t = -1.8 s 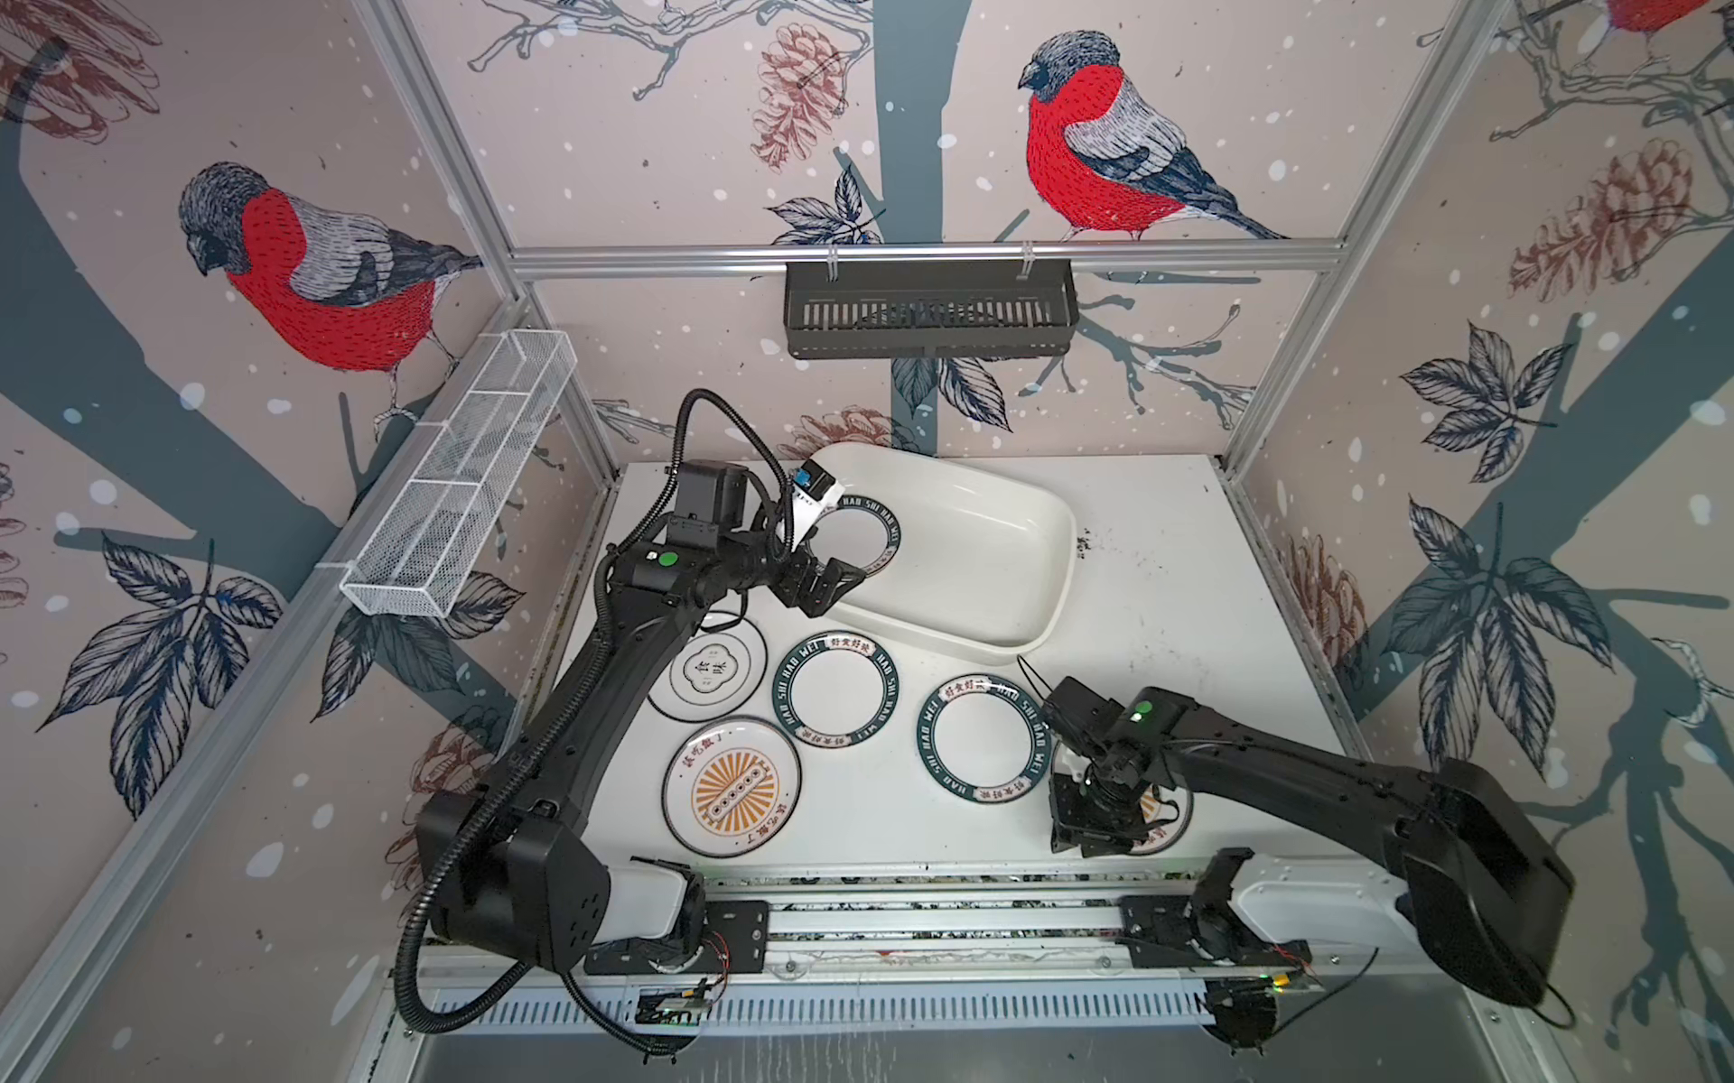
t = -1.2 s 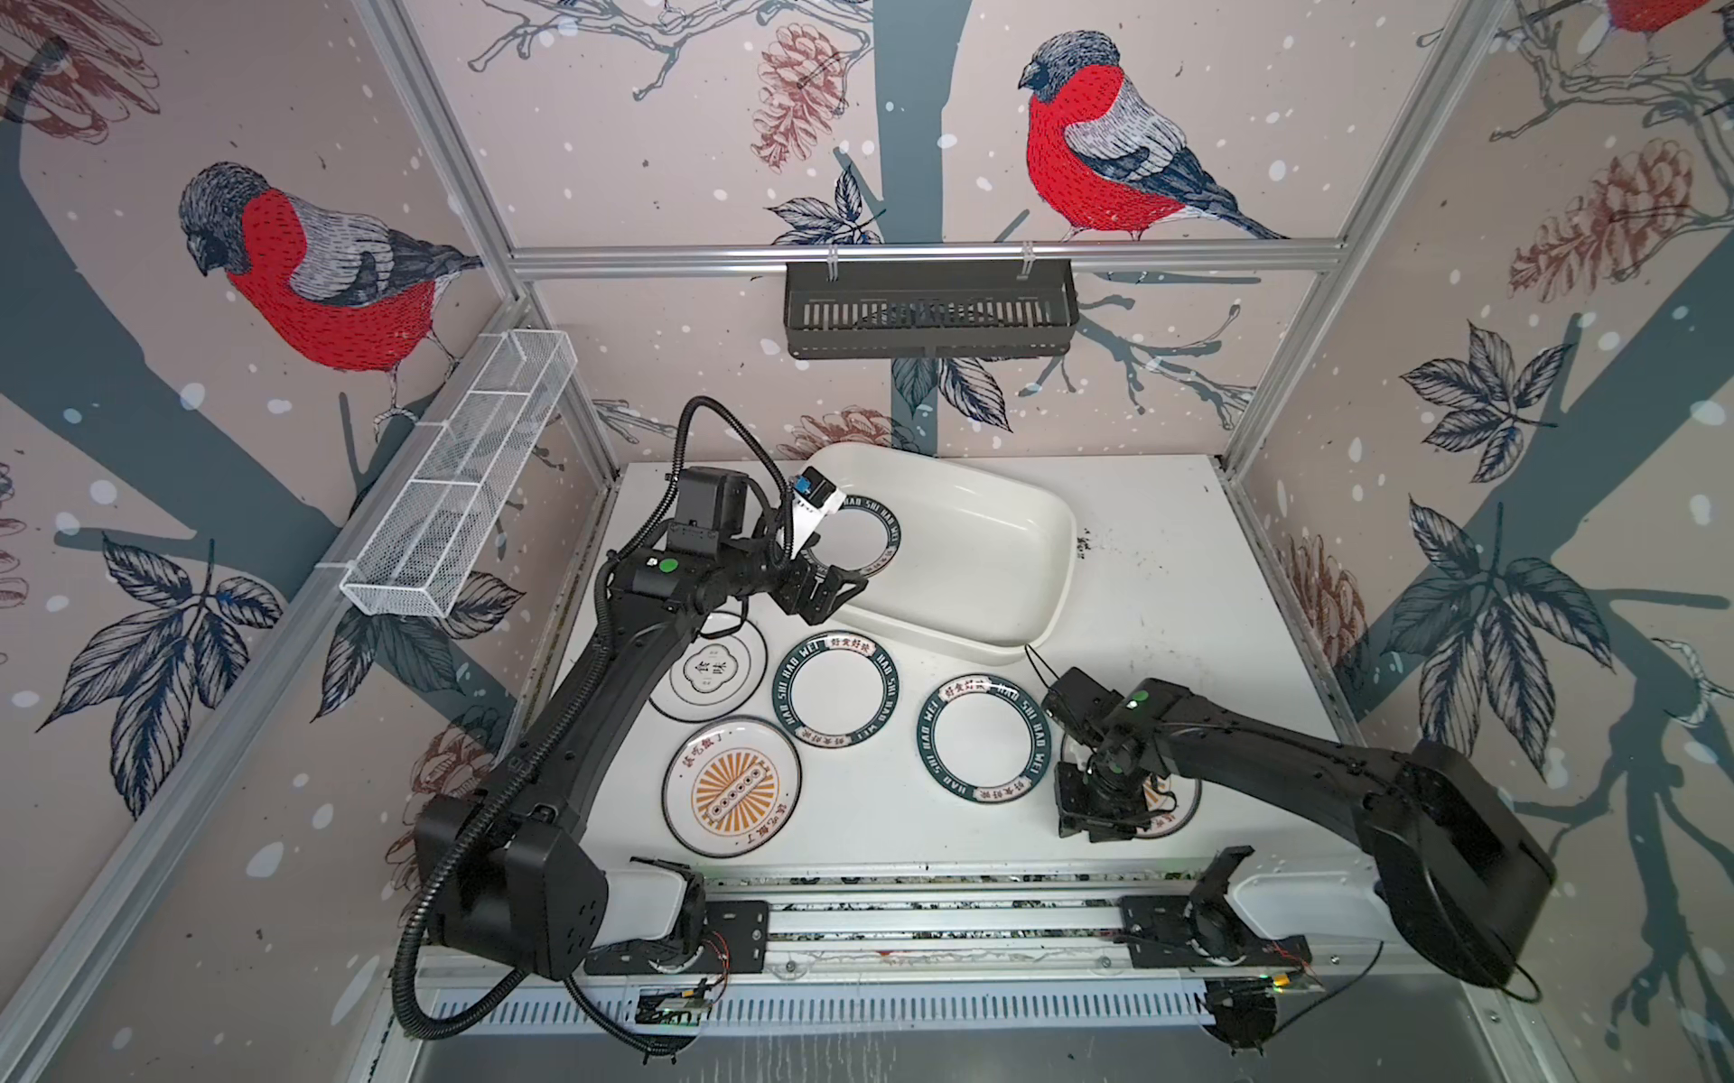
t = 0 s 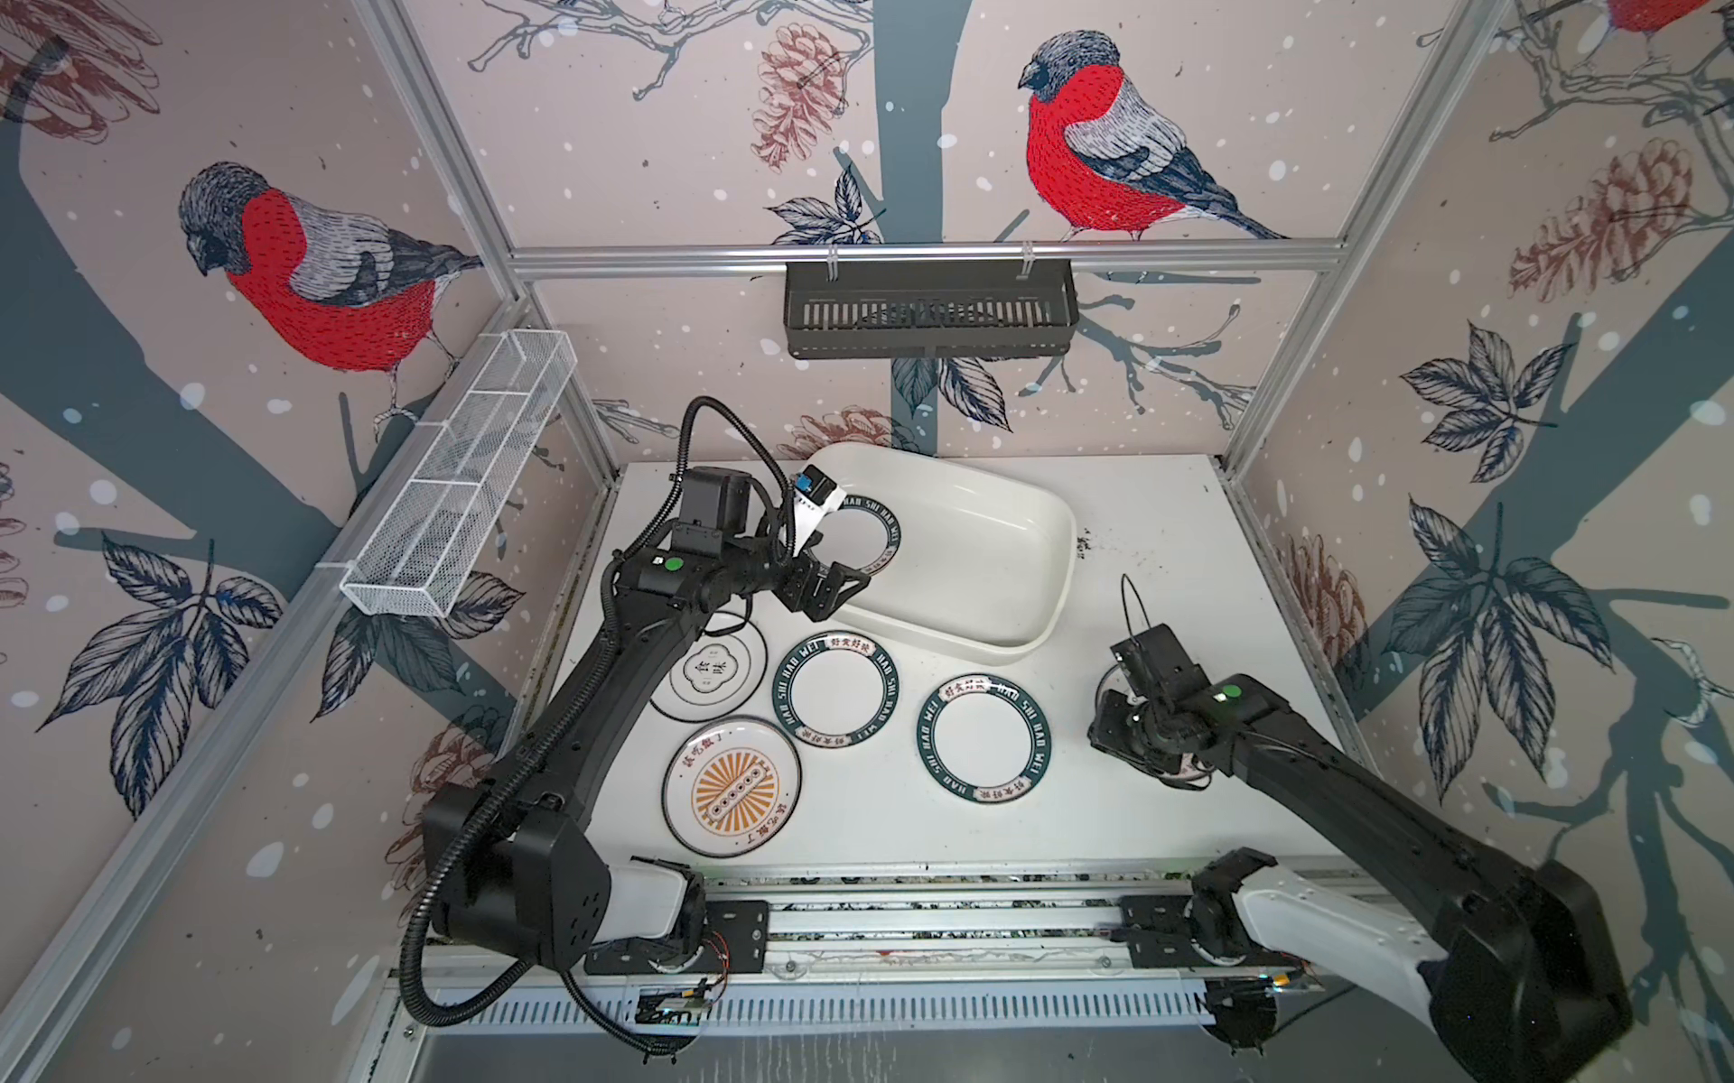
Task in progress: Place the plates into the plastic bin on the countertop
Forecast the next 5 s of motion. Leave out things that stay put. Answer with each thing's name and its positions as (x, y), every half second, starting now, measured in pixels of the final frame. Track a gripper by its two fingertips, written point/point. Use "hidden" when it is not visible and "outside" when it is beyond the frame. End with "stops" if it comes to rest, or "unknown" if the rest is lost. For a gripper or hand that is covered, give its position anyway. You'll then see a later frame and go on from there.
orange sunburst plate: (1160, 720) (1160, 717) (1160, 717) (1160, 717) (1156, 713) (1152, 705) (1149, 697) (1148, 695) (1145, 690) (1144, 683) (1160, 661)
robot's right gripper: (1084, 730)/(1111, 743) (1186, 704)/(1220, 748) (1200, 726)/(1228, 772) (1174, 742)/(1196, 781) (1169, 736)/(1185, 768) (1173, 733)/(1184, 759) (1171, 731)/(1177, 748) (1172, 732)/(1175, 745) (1171, 732)/(1172, 740) (1173, 726)/(1174, 728) (1187, 706)/(1187, 708)

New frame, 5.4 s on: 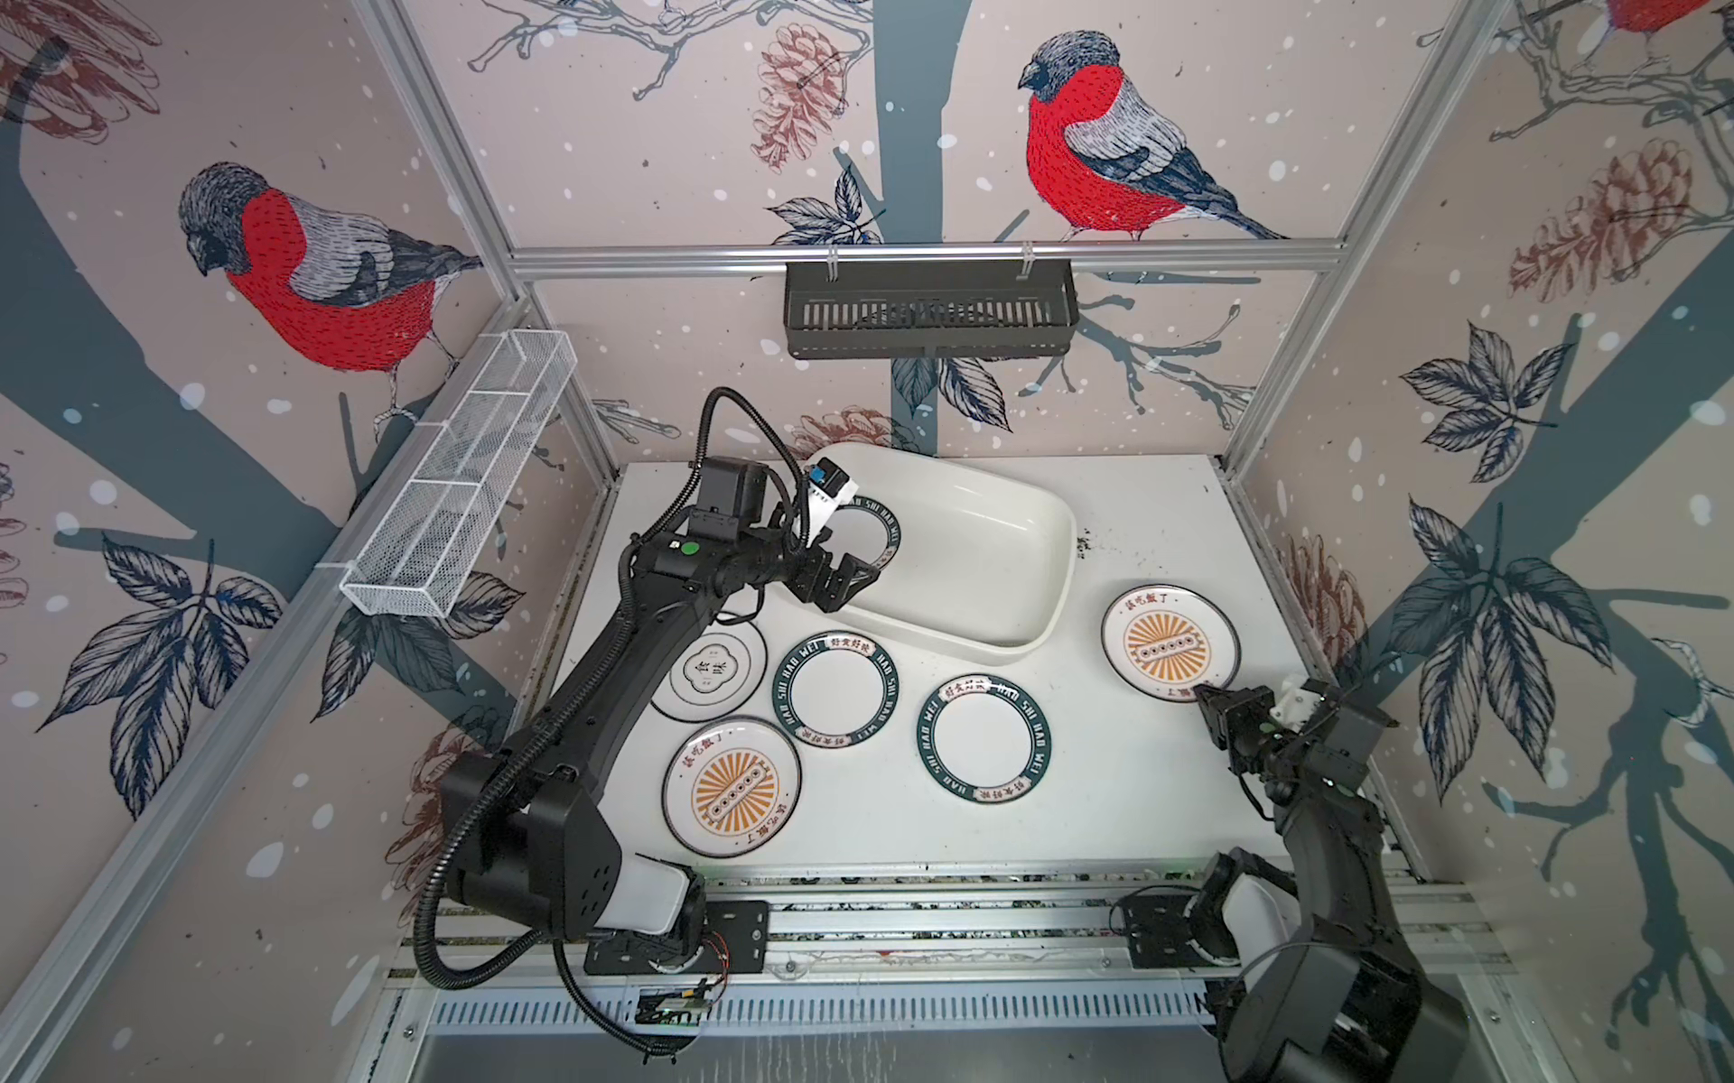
orange sunburst plate: (1170, 642) (1198, 596) (1191, 557) (1113, 517) (1006, 505) (929, 500) (883, 510) (866, 524) (861, 528) stops
robot's right gripper: (1200, 686)/(1200, 688) (1227, 642)/(1227, 644) (1230, 609)/(1230, 611) (1148, 558)/(1149, 559) (1044, 536)/(1045, 538) (963, 518)/(964, 519) (919, 513)/(921, 514) (906, 532)/(908, 534) stops

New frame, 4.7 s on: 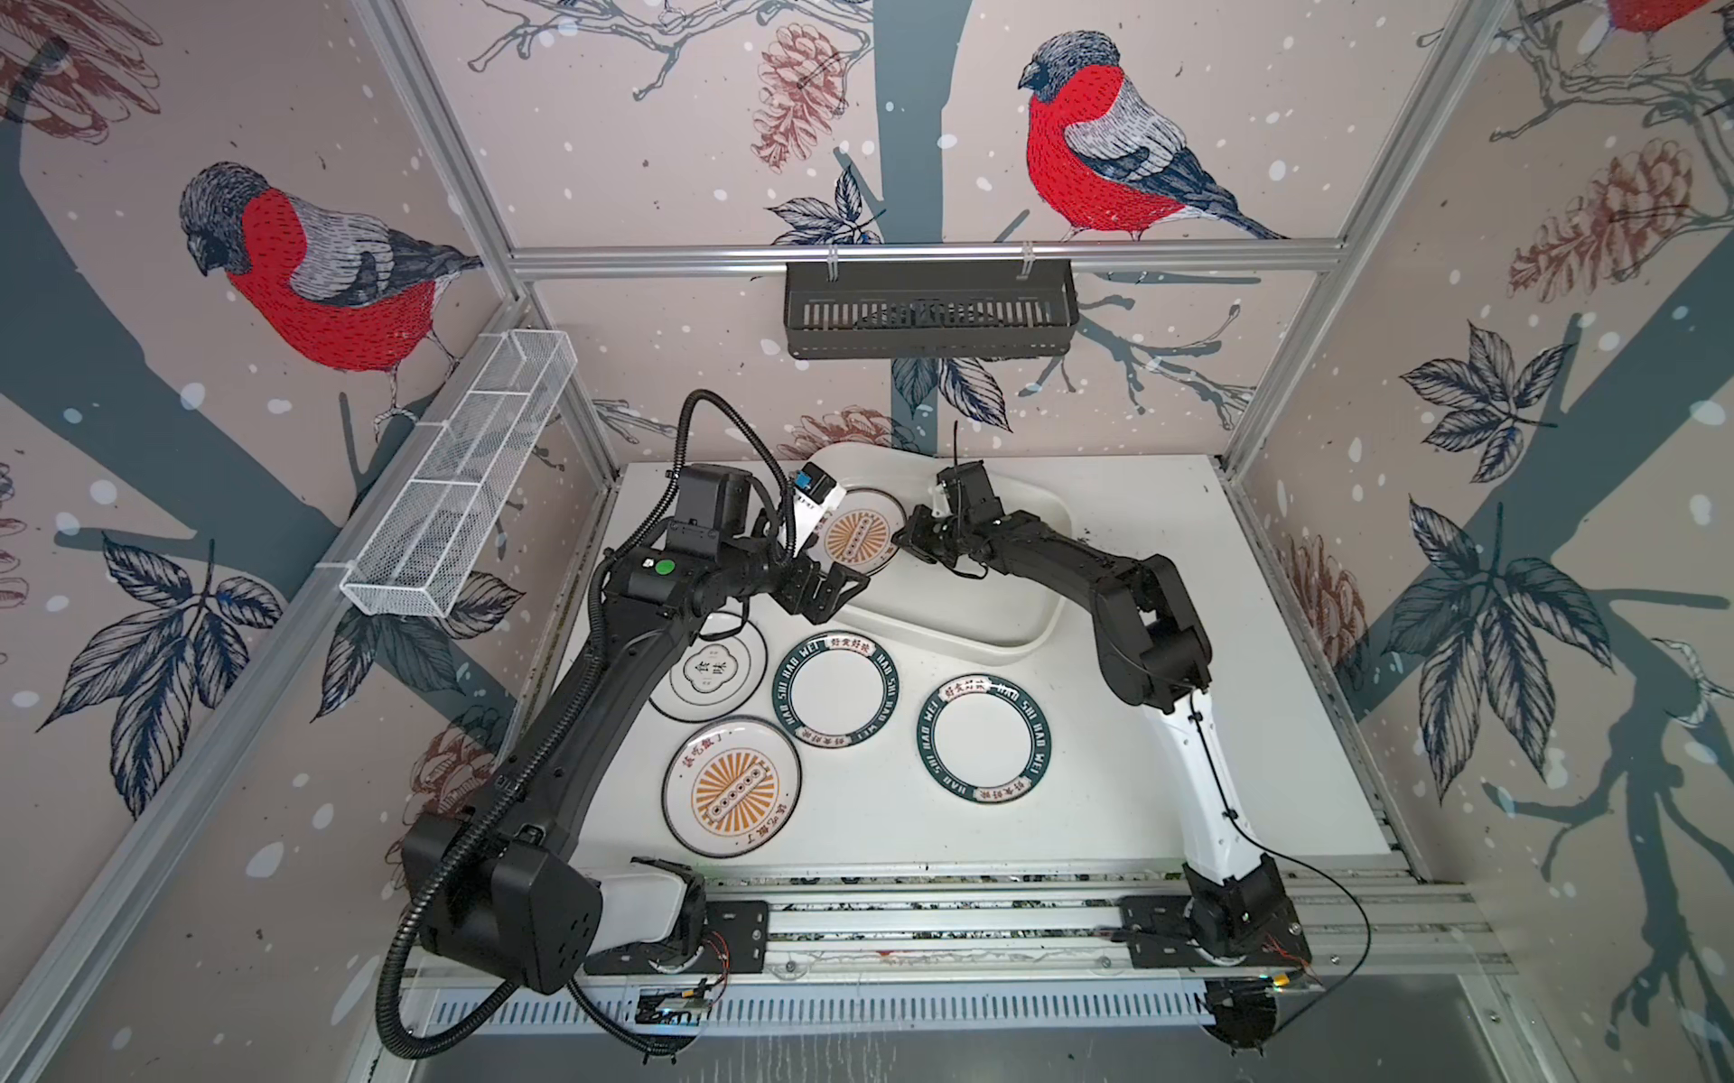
robot's right gripper: (894, 535)/(898, 538) (894, 535)/(899, 538) (896, 537)/(901, 540) (897, 541)/(903, 545) (900, 541)/(905, 545) (899, 544)/(901, 545) (895, 537)/(897, 539) (907, 510)/(915, 516) (990, 549)/(1003, 553) (1067, 646)/(1087, 651) (1063, 714)/(1082, 725)

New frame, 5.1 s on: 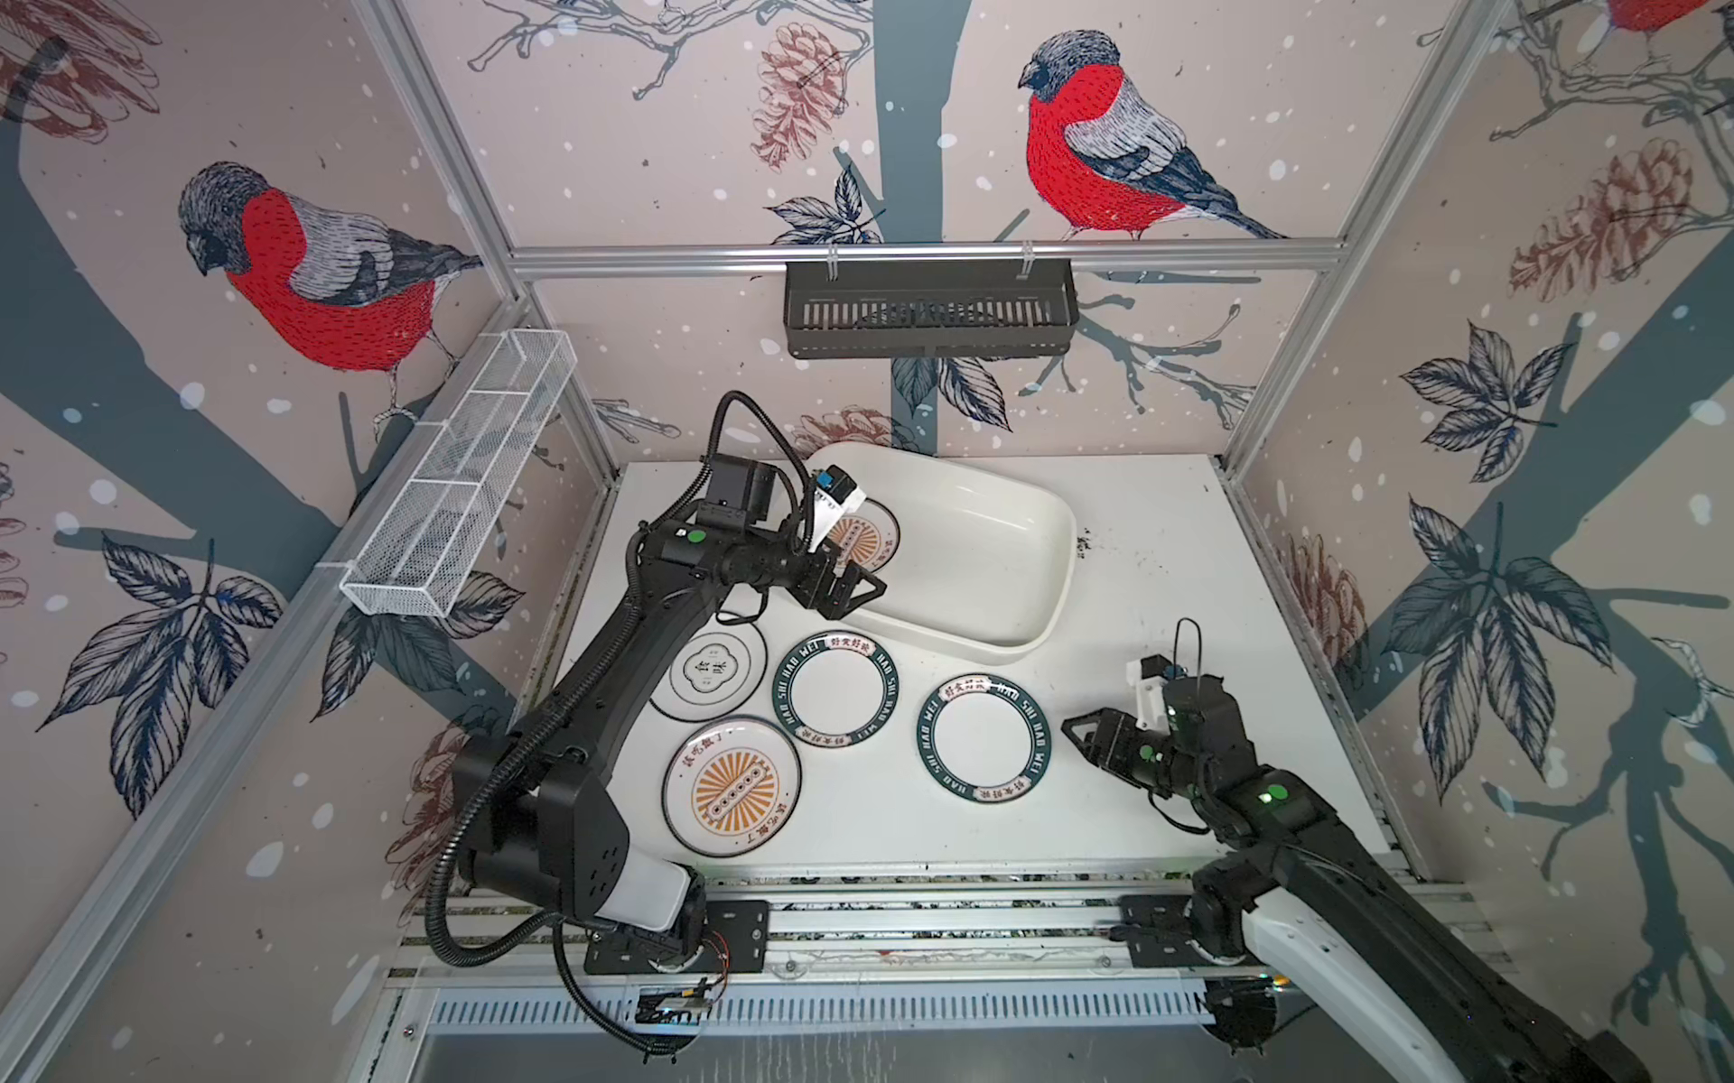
robot's right gripper: (1061, 724)/(1080, 736) (1055, 741)/(1071, 754) (1043, 747)/(1057, 760) (1033, 742)/(1044, 752) stops

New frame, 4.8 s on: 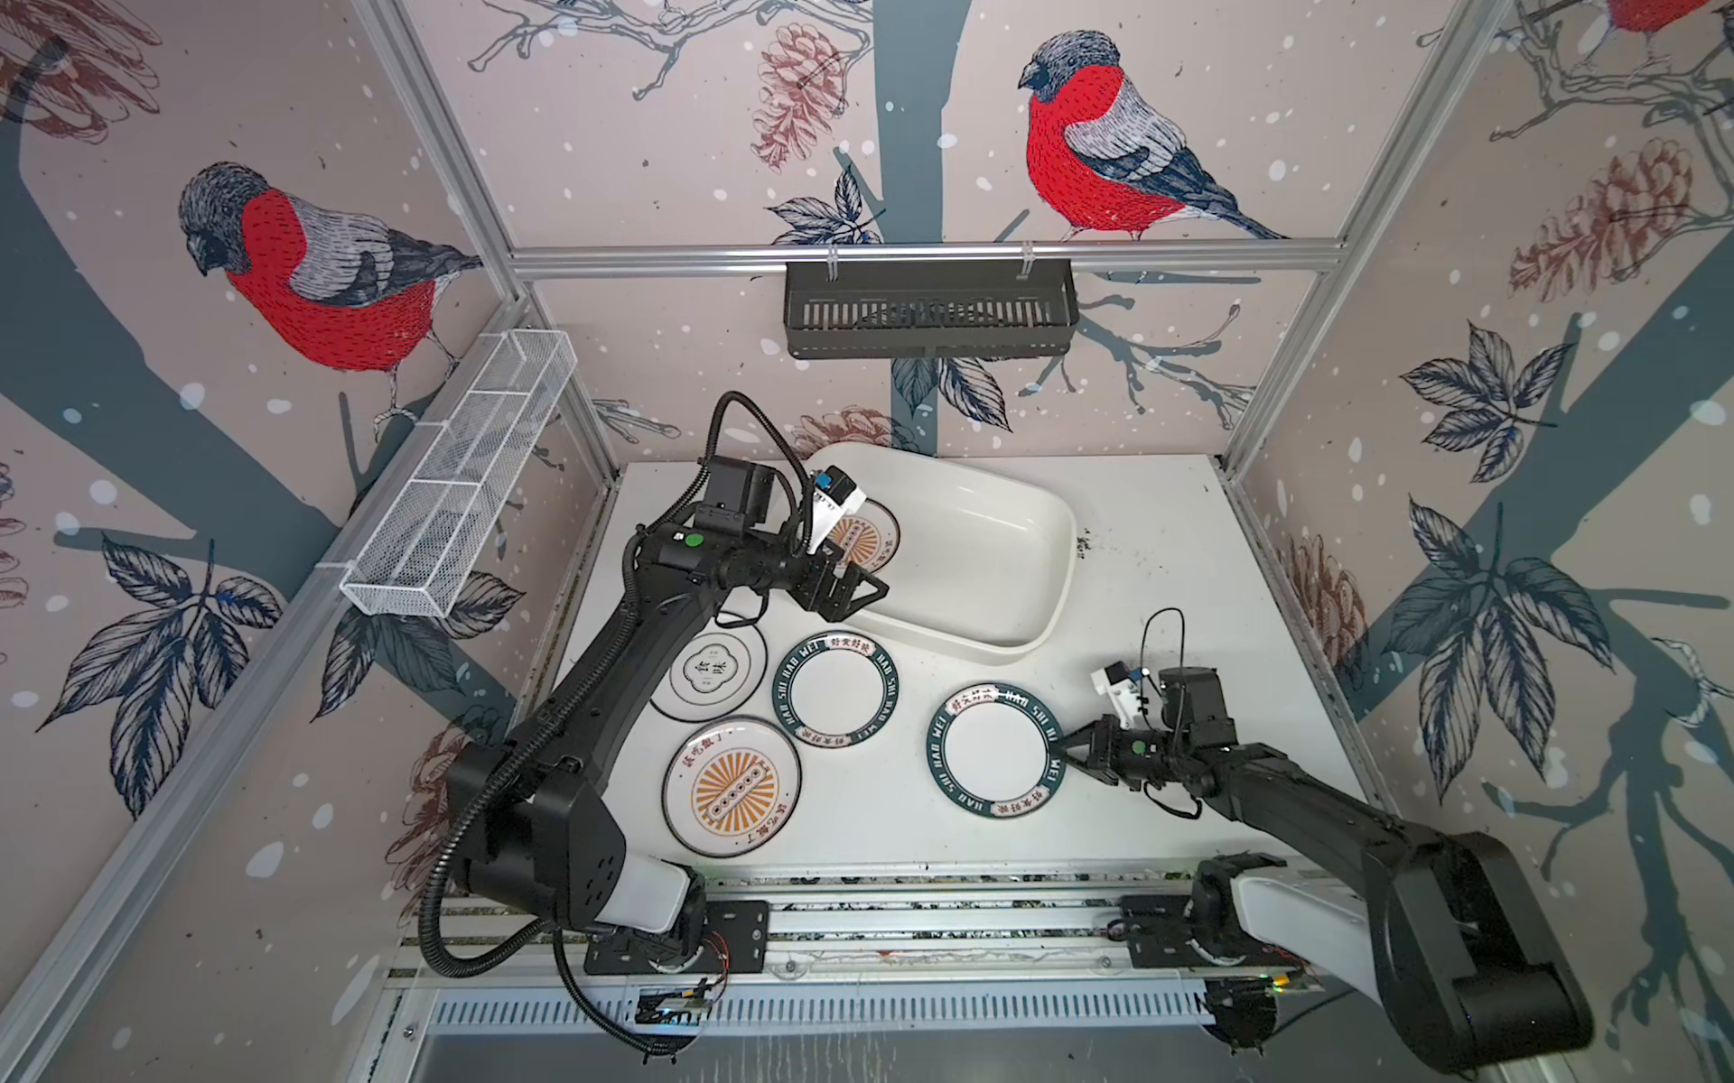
green-rimmed white plate: (994, 750) (984, 761) (970, 739) (957, 638) (967, 568) stops
robot's right gripper: (1049, 743)/(1050, 744) (1037, 751)/(1038, 752) (1022, 726)/(1023, 727) (1014, 632)/(1015, 632) (1021, 562)/(1022, 562) (1019, 547)/(1020, 548) (1017, 546)/(1018, 547) (1018, 550)/(1019, 551) stops

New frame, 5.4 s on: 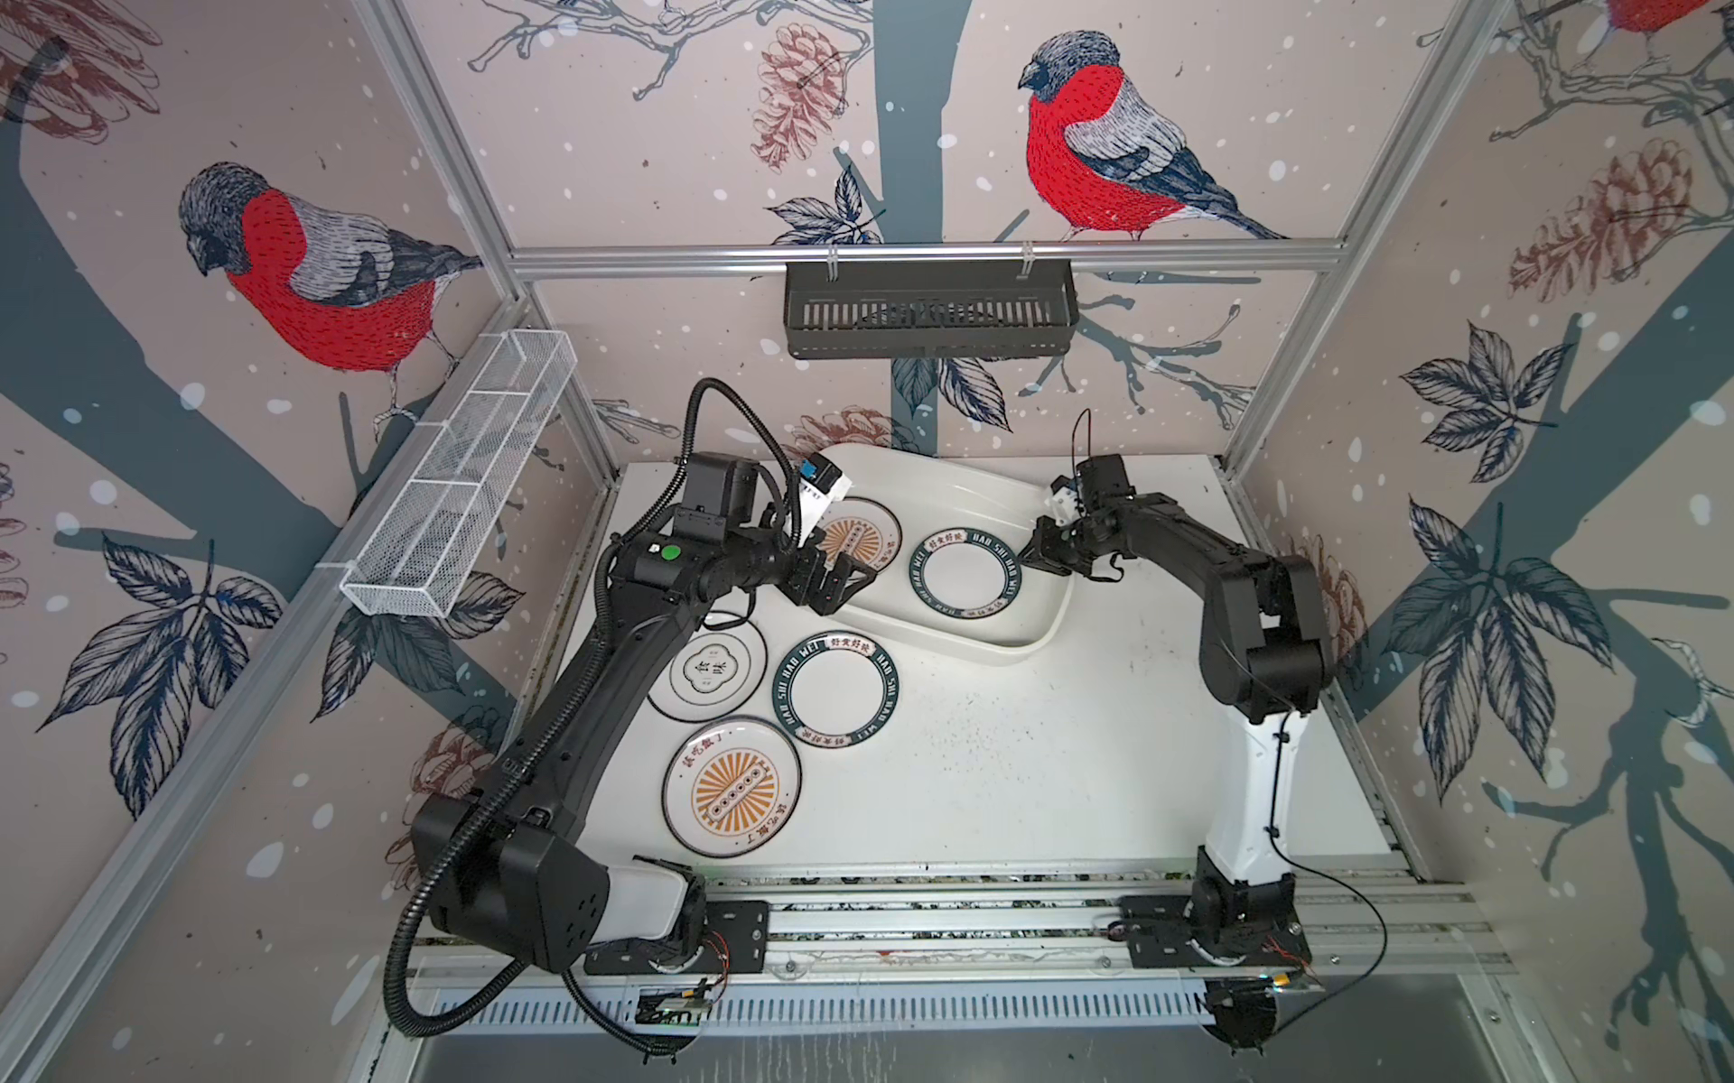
robot's left gripper: (826, 536)/(874, 574) (825, 534)/(873, 572) (805, 533)/(858, 569) (736, 563)/(795, 569) (663, 602)/(718, 584) (640, 641)/(692, 629) (637, 673)/(679, 661) (654, 687)/(689, 677) (643, 671)/(678, 662) (629, 683)/(667, 670) (626, 697)/(660, 682)
robot's right gripper: (1020, 556)/(1026, 558) (1026, 541)/(1032, 544) (1028, 520)/(1036, 523) (1001, 641)/(1010, 640) (1001, 664)/(1009, 663) (998, 670)/(1007, 669) stops

